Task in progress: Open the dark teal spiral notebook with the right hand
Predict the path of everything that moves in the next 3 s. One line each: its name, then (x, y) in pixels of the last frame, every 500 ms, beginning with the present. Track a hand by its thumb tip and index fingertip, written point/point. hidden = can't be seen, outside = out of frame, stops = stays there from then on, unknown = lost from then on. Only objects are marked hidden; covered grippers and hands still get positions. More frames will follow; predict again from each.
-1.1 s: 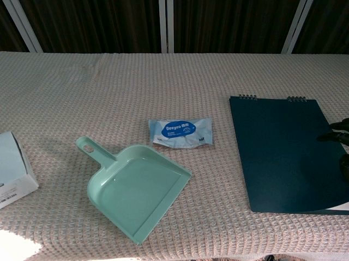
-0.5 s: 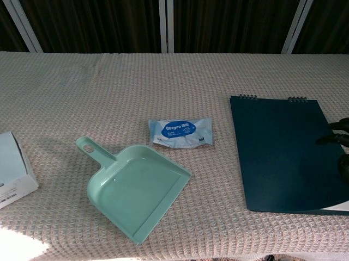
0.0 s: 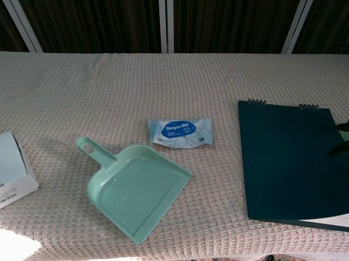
dark teal spiral notebook: (300, 166) (308, 177) (292, 140) (287, 108) (288, 102) (287, 100) (285, 128)
right robot hand: (348, 184)/(329, 155) outside (307, 78)/(294, 62) (297, 24)/(291, 22) (305, 14)/(298, 12) (313, 8)/(307, 4) (301, 14)/(299, 1)

